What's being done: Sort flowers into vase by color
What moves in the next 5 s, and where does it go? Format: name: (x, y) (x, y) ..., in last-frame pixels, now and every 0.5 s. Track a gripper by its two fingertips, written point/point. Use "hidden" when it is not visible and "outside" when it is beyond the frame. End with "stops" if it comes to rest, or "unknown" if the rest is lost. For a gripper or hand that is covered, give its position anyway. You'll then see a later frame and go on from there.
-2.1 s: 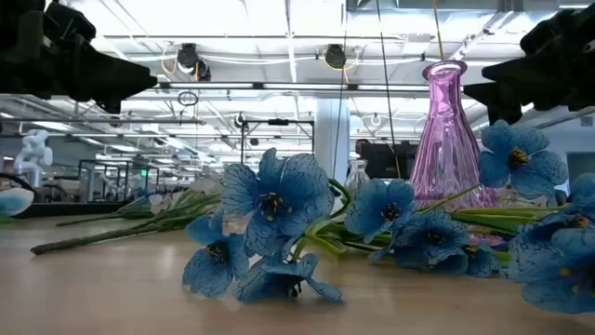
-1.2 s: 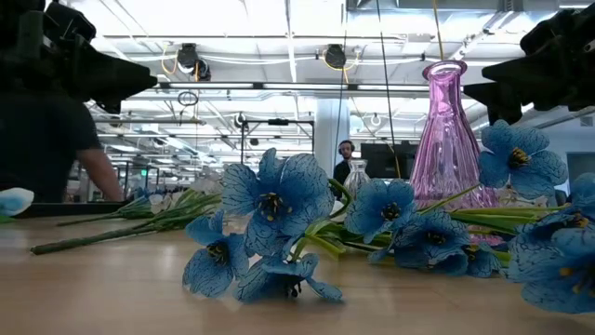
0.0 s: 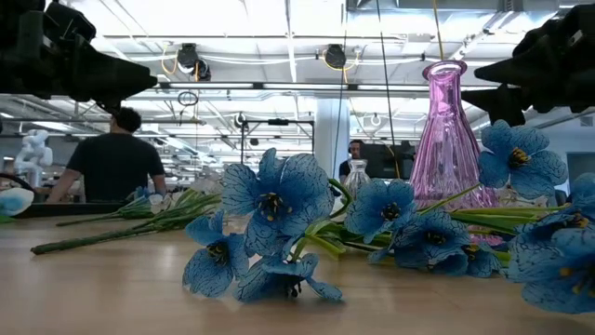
single green-stemmed flower with broad leaf: hidden hidden hidden hidden hidden hidden hidden (339, 200) (340, 153) (412, 8) (482, 14)
robot's right gripper: (474, 76)/(461, 96) (461, 82)/(455, 101) (445, 113)/(446, 126) (402, 86)/(406, 95) (340, 79)/(349, 90) (353, 154)/(361, 159) (363, 205)/(369, 207) (352, 231)/(355, 231) (300, 151)/(300, 152) outside outside

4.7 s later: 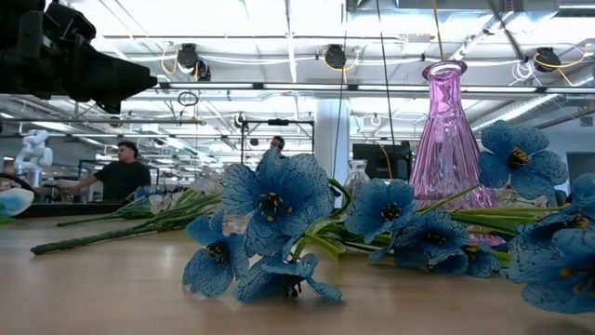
single green-stemmed flower with broad leaf: (497, 14) (473, 14) (448, 14) (444, 32) (441, 47) (444, 53) (448, 59) stops
robot's right gripper: outside outside outside outside outside outside outside outside outside/(507, 26) outside (583, 133)/(584, 134)

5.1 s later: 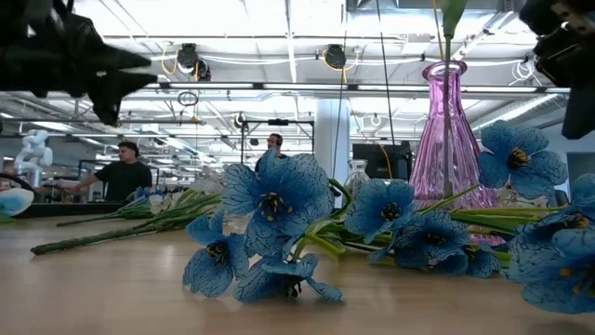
bunch of small blue flowers: (123, 208) (123, 208) (123, 208) (123, 208) (123, 208) (124, 209) (134, 206) (175, 185) (256, 116) (301, 81) (332, 66)
robot's left gripper: (158, 77)/(152, 61) (158, 75)/(160, 61) (189, 95)/(199, 86) (146, 146)/(161, 145) (140, 164)/(158, 167) (130, 197)/(155, 201) (143, 221)/(164, 224) (172, 213)/(174, 213) (279, 90)/(279, 89) (325, 41)/(325, 40) (340, 57)/(341, 56)
robot's right gripper: (572, 136)/(572, 136) (543, 153)/(543, 154) (497, 118)/(497, 118) (487, 112)/(487, 112) (489, 113)/(489, 113) (487, 114)/(487, 114) (485, 116)/(485, 116) (482, 116)/(482, 116) stops

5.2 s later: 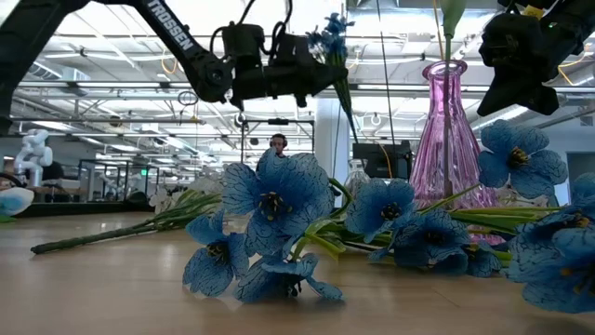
bunch of small blue flowers: (337, 73) (336, 65) (333, 65) (337, 81) (342, 99) (340, 110) (335, 115) (332, 118) (330, 119) stops
robot's left gripper: (347, 71)/(347, 71) (344, 58)/(344, 58) (339, 60)/(339, 59) (343, 77)/(343, 77) (350, 101)/(351, 100) (345, 108)/(348, 104) (340, 111)/(345, 104) (329, 126)/(334, 120) (313, 109)/(317, 104) (258, 128)/(260, 123) (233, 111)/(236, 102)
robot's right gripper: (479, 115)/(479, 115) (479, 115)/(479, 115) (479, 116)/(479, 116) (479, 116)/(479, 116) (478, 116)/(478, 116) (478, 116)/(478, 116) (478, 116)/(478, 116) (478, 116)/(478, 116) (478, 117)/(478, 117) (435, 111)/(435, 111) (449, 131)/(449, 131)

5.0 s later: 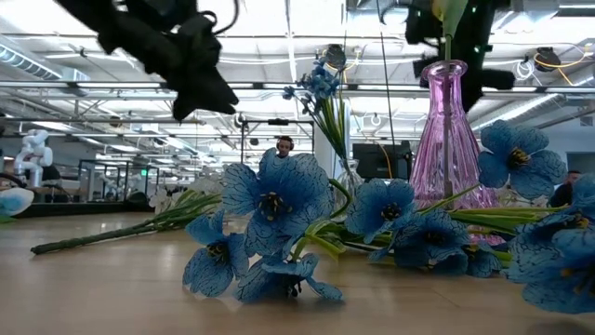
bunch of small white flowers: (509, 201) (509, 201) (507, 200) (502, 197) (407, 95) (437, 19) hidden hidden hidden (422, 12) (440, 16)
robot's left gripper: (233, 111)/(236, 102) (218, 110)/(223, 100) (231, 85)/(236, 73) (233, 83)/(237, 70) (233, 82)/(237, 69) (232, 78)/(234, 65) (228, 83)/(230, 70) (220, 97)/(222, 85) stops
robot's right gripper: (449, 131)/(449, 131) (489, 179)/(475, 178) (499, 223)/(471, 218) (489, 231)/(485, 230) (409, 128)/(409, 128) outside outside outside outside outside outside

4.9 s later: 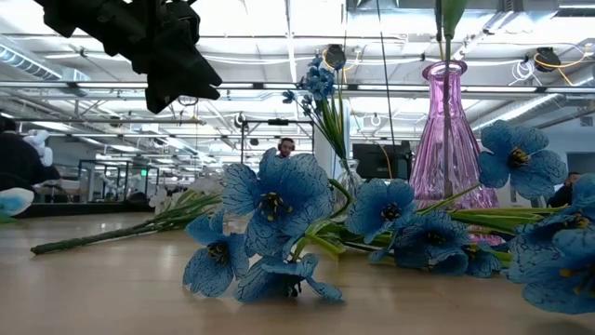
single green-stemmed flower with broad leaf: (448, 61) (448, 61) (462, 54) (465, 53) stops
bunch of small white flowers: (439, 14) (443, 23) (452, 33) (456, 46) (460, 53) stops
pink ribbed glass vase: (451, 155) (451, 155) (468, 150) stops
robot's left gripper: (219, 96)/(221, 84) (219, 96)/(221, 84) (219, 96)/(221, 84) (219, 96)/(221, 84) (219, 96)/(221, 84) (218, 96)/(221, 83) (217, 99)/(221, 86) (220, 101)/(224, 89) (224, 110)/(229, 100) (244, 129)/(250, 123) (288, 173)/(295, 171)
robot's right gripper: outside outside outside outside outside outside outside (538, 143)/(538, 143) (449, 162)/(449, 162) (442, 184)/(442, 184) (437, 180)/(437, 180)

